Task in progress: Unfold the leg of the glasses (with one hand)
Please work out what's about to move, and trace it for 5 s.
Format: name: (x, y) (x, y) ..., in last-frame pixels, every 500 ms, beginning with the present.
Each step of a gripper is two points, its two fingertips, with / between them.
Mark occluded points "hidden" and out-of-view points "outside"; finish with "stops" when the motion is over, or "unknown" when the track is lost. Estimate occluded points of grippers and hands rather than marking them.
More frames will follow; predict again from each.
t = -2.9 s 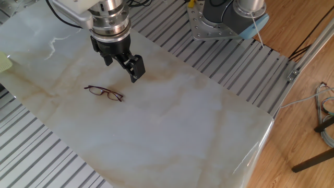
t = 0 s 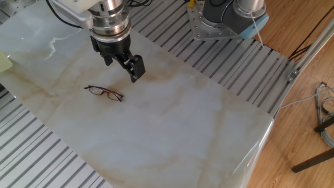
gripper: (133, 78)/(111, 63) (133, 78)/(111, 63) (133, 78)/(111, 63) (133, 78)/(111, 63) (123, 74)/(121, 73) (112, 76)/(111, 75) (109, 76)/(107, 76) (108, 77)/(106, 76) (108, 77)/(106, 76) (107, 78)/(105, 77) (109, 81)/(105, 80)

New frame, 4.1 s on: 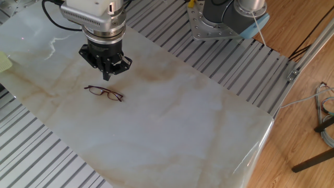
gripper: (108, 77)/(106, 76) (107, 78)/(105, 77) (109, 82)/(105, 81) (113, 86)/(109, 85) (113, 89)/(109, 89) (119, 88)/(107, 87) (115, 86)/(104, 87) (114, 85)/(103, 87) (111, 79)/(98, 82) (106, 79)/(94, 83) (105, 80)/(93, 86)

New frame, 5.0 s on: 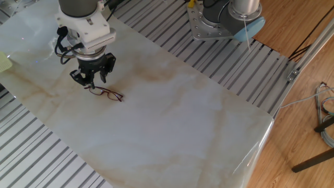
gripper: (104, 81)/(93, 87) (103, 84)/(92, 91) (105, 85)/(94, 92) (106, 83)/(95, 91) (103, 81)/(93, 89) (101, 79)/(91, 87) (100, 78)/(90, 85) (101, 79)/(92, 87) (100, 82)/(90, 90) (100, 85)/(91, 92) (102, 87)/(93, 94)

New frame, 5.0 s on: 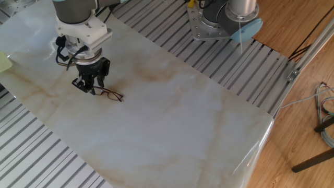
gripper: (101, 86)/(93, 93) (103, 88)/(94, 95) (105, 86)/(96, 93) (104, 85)/(95, 92) (103, 84)/(94, 91) (102, 84)/(94, 91) (102, 84)/(94, 91) (103, 85)/(96, 91) (103, 86)/(97, 91) (102, 88)/(99, 91) (101, 88)/(99, 90)

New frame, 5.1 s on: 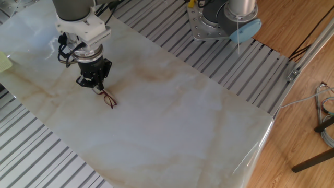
dark red glasses: (103, 94) (103, 93) (102, 92) (102, 90) (102, 89) (103, 89) (103, 88) (102, 87) stops
gripper: (101, 88)/(99, 89) (100, 87)/(100, 88) (100, 85)/(99, 85) (99, 83)/(98, 83) (98, 81)/(98, 81) (98, 79)/(97, 80) (97, 78)/(97, 78) (96, 76)/(95, 76) (95, 74)/(95, 74) (96, 73)/(95, 73) (96, 71)/(95, 71)

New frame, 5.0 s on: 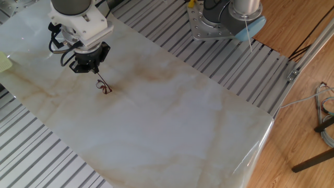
dark red glasses: (103, 85) (104, 83) (104, 83) (105, 83) (106, 86) (107, 90) (108, 98) stops
gripper: (96, 71)/(95, 71) (95, 67)/(94, 67) (95, 66)/(95, 66) (96, 67)/(95, 67) (98, 70)/(97, 71) (103, 68)/(93, 75) (102, 68)/(92, 75) (100, 68)/(90, 75) (100, 72)/(90, 79) (103, 77)/(92, 82) (103, 79)/(92, 84)

